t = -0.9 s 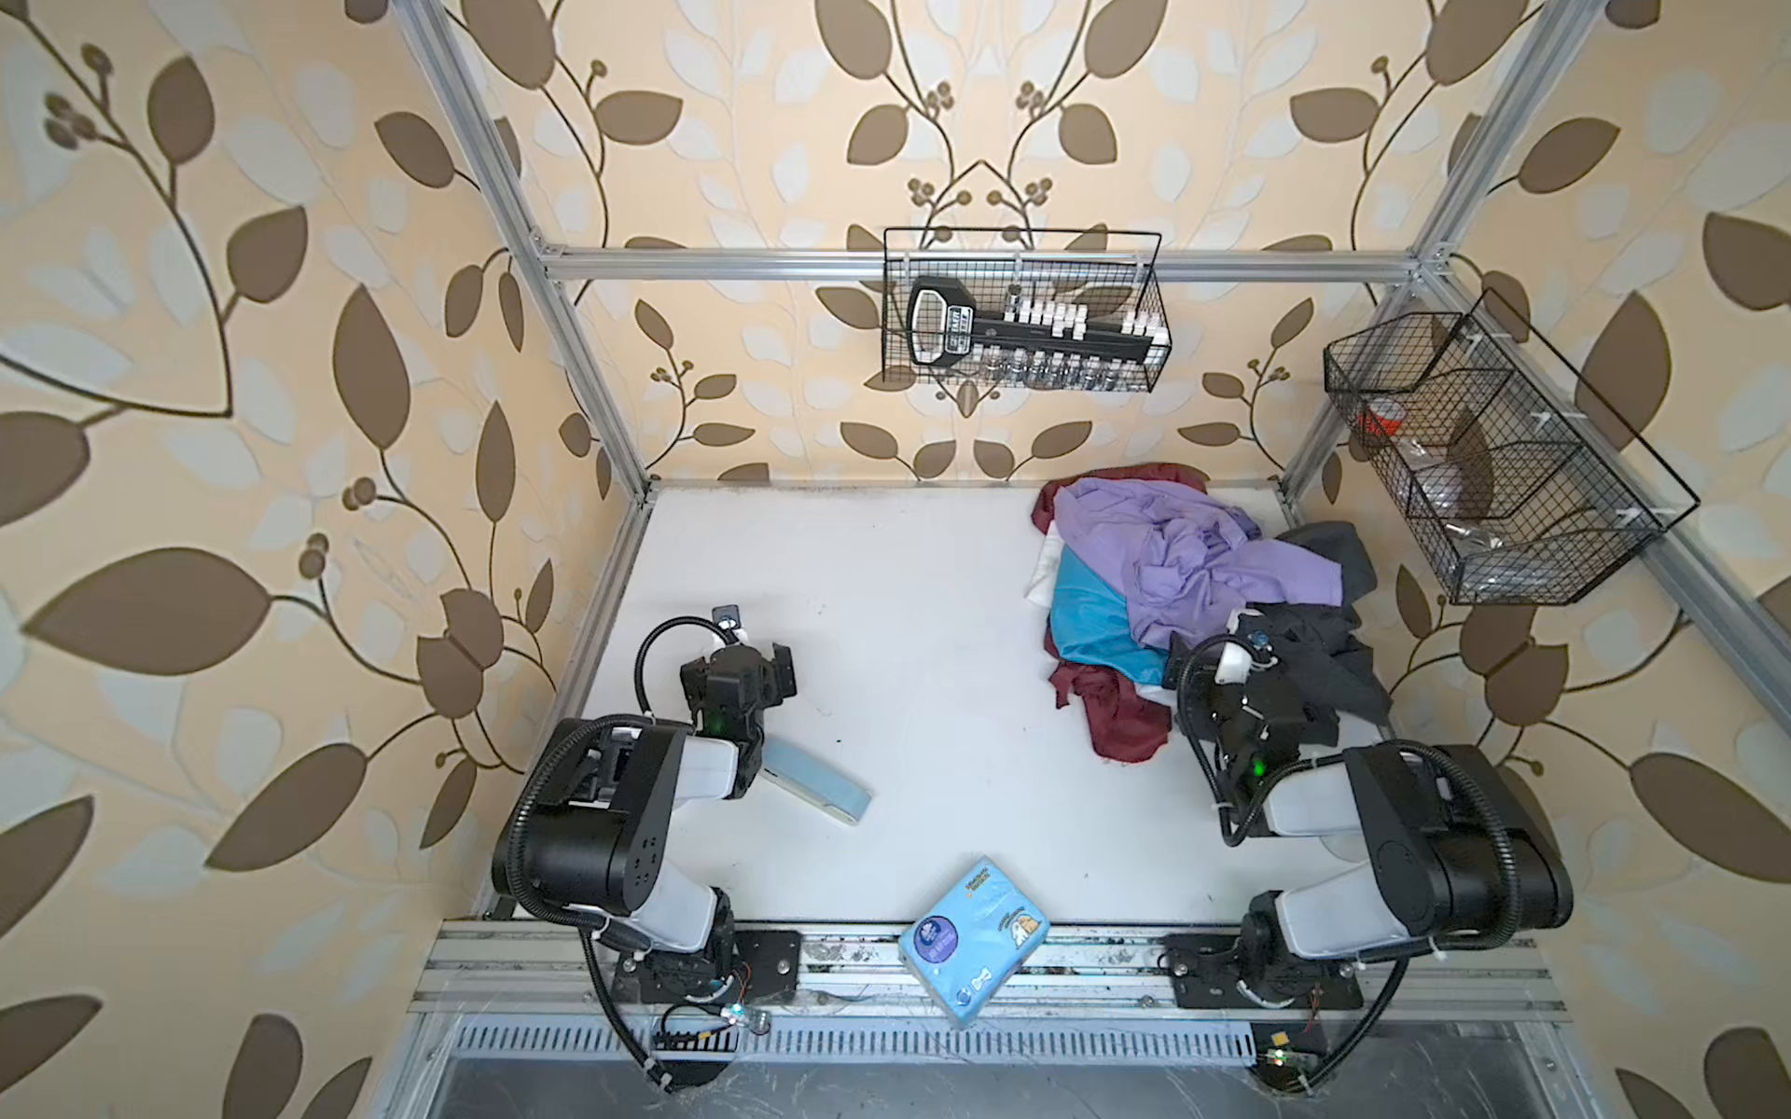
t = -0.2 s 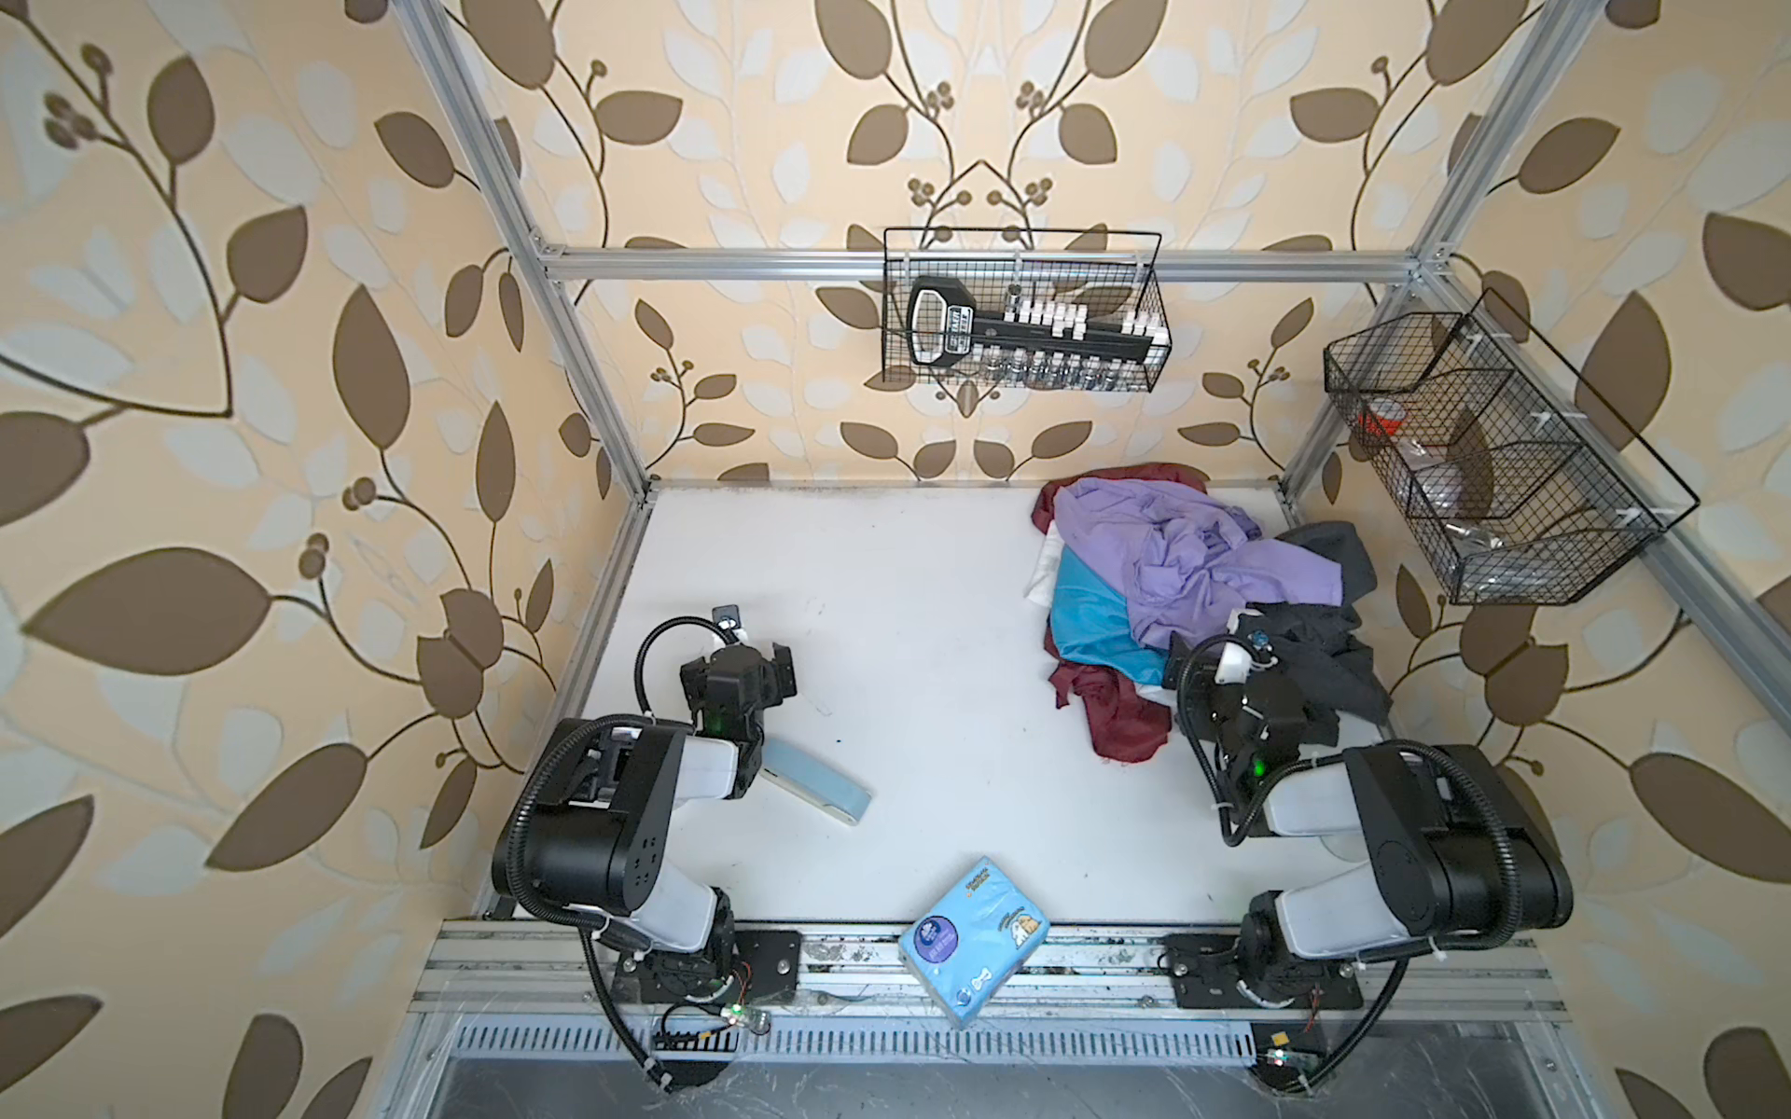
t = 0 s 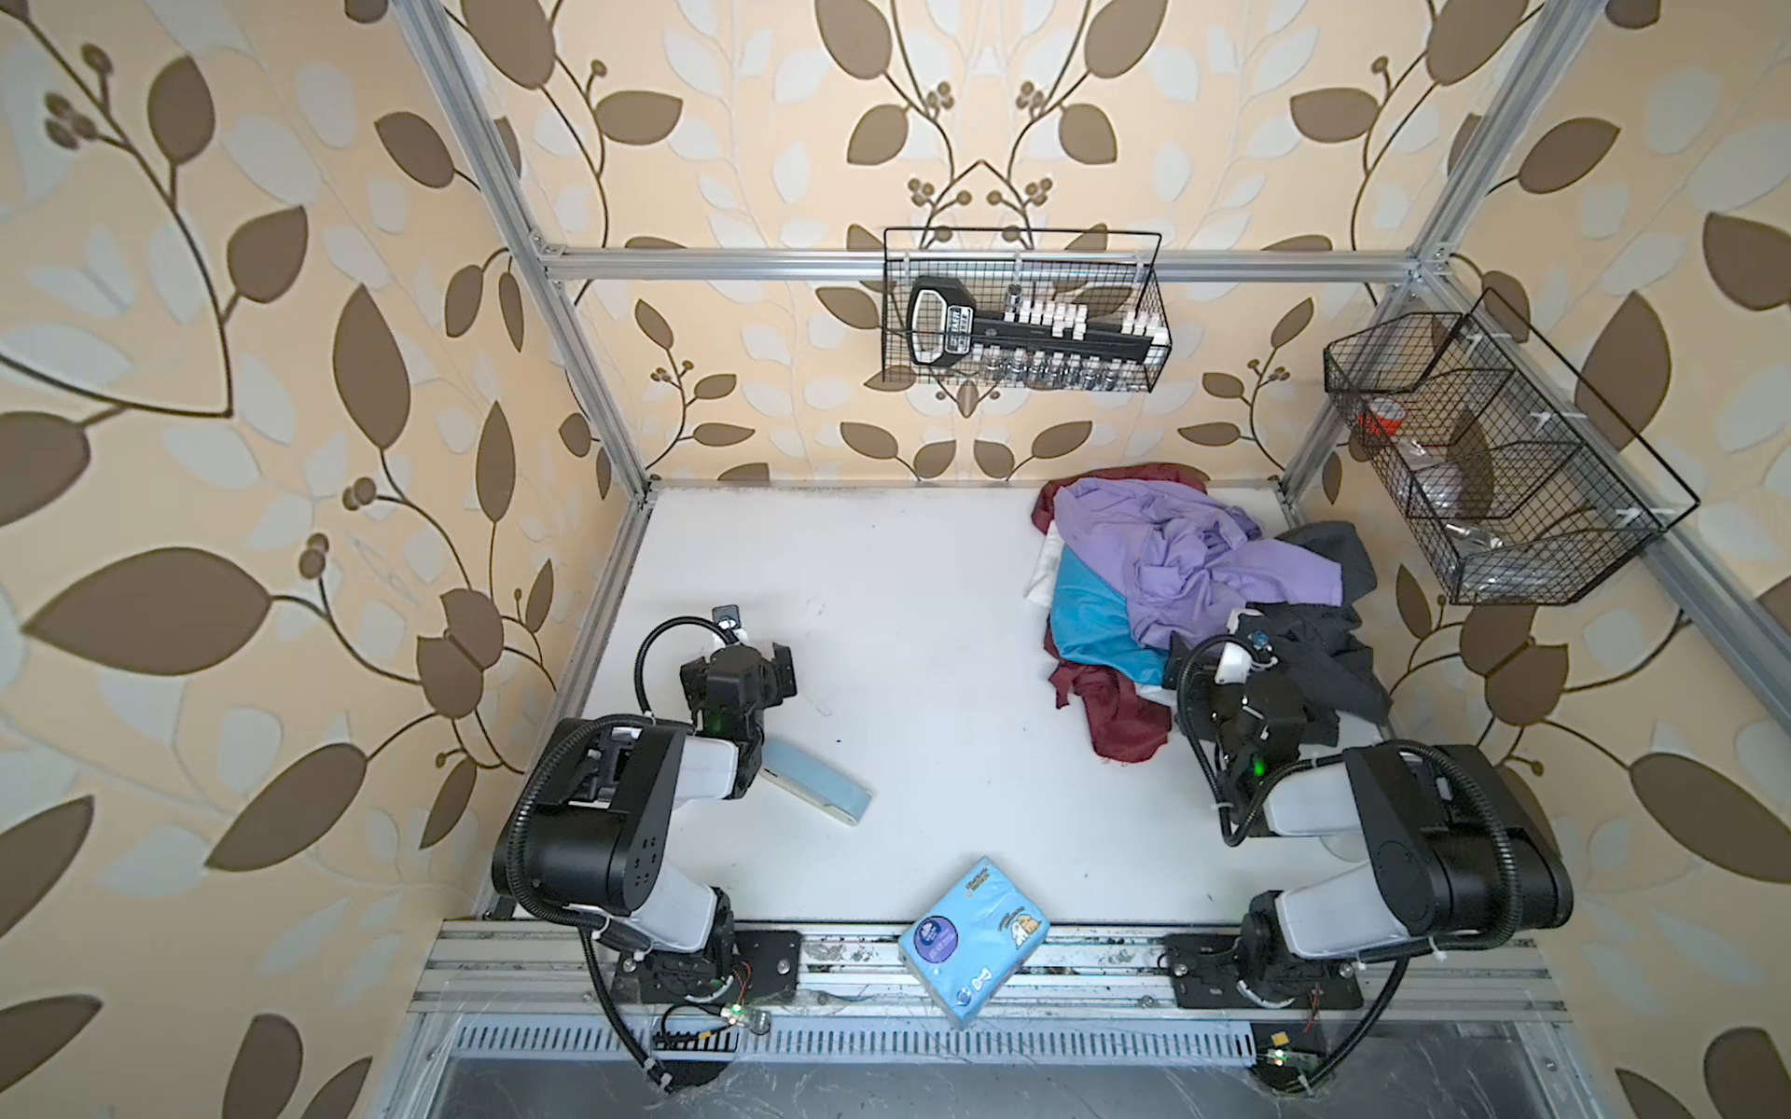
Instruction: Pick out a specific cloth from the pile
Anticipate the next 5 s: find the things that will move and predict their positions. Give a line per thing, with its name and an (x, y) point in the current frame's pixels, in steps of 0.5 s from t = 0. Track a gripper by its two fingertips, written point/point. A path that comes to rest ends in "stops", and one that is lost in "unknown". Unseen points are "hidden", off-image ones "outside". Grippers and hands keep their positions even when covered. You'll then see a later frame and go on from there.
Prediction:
turquoise cloth: (1111, 613) (1111, 613) (1111, 613) (1111, 613) (1113, 617) (1115, 618) (1117, 618) (1117, 608) (1123, 576) (1107, 554) (1042, 554)
left gripper: (691, 657)/(784, 643) (655, 634)/(754, 616) (702, 625)/(787, 618) (825, 641)/(879, 655) (844, 645)/(893, 667) (852, 648)/(902, 675) (854, 649)/(904, 677) (852, 649)/(904, 677) (851, 649)/(904, 677) (845, 647)/(900, 675) (831, 640)/(889, 670)
right gripper: (1175, 638)/(1262, 632) (1186, 609)/(1273, 609) (1132, 594)/(1209, 585) (1033, 593)/(1094, 565) (1051, 631)/(1100, 599) (1051, 650)/(1097, 616) (1057, 648)/(1084, 628) (1075, 609)/(1087, 600) (1127, 531)/(1138, 524) (1140, 476)/(1151, 470) (1067, 456)/(1077, 450)

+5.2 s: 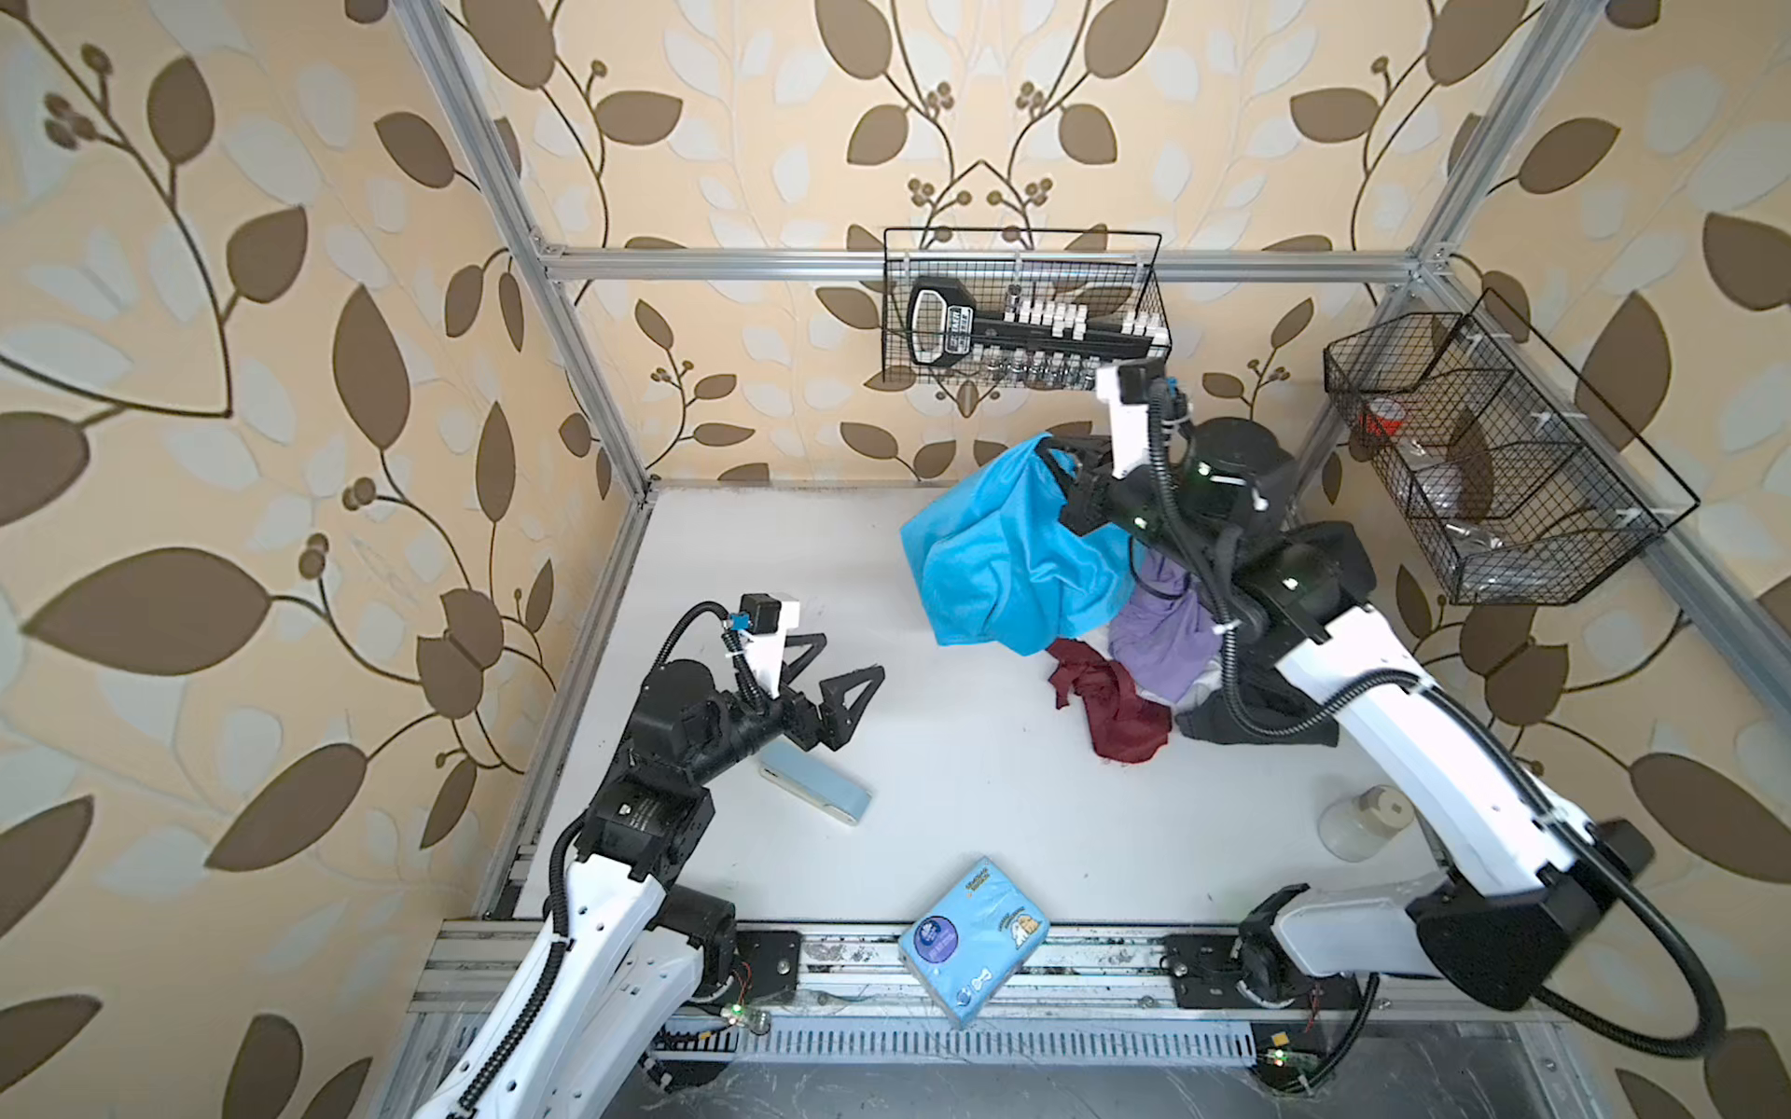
turquoise cloth: (1016, 554) (851, 509) (786, 607) stops
left gripper: (825, 638)/(884, 669) (812, 632)/(873, 666) (803, 629)/(868, 660) (803, 629)/(868, 660) (803, 632)/(868, 660) (784, 632)/(856, 652) (716, 643)/(803, 640) (695, 654)/(786, 647) stops
right gripper: (1038, 448)/(1047, 442) (840, 442)/(845, 434) (789, 537)/(795, 532) (786, 590)/(800, 573) (859, 537)/(901, 512) (1058, 599)/(1111, 568) (1161, 630)/(1243, 623) (1173, 638)/(1259, 632) stops

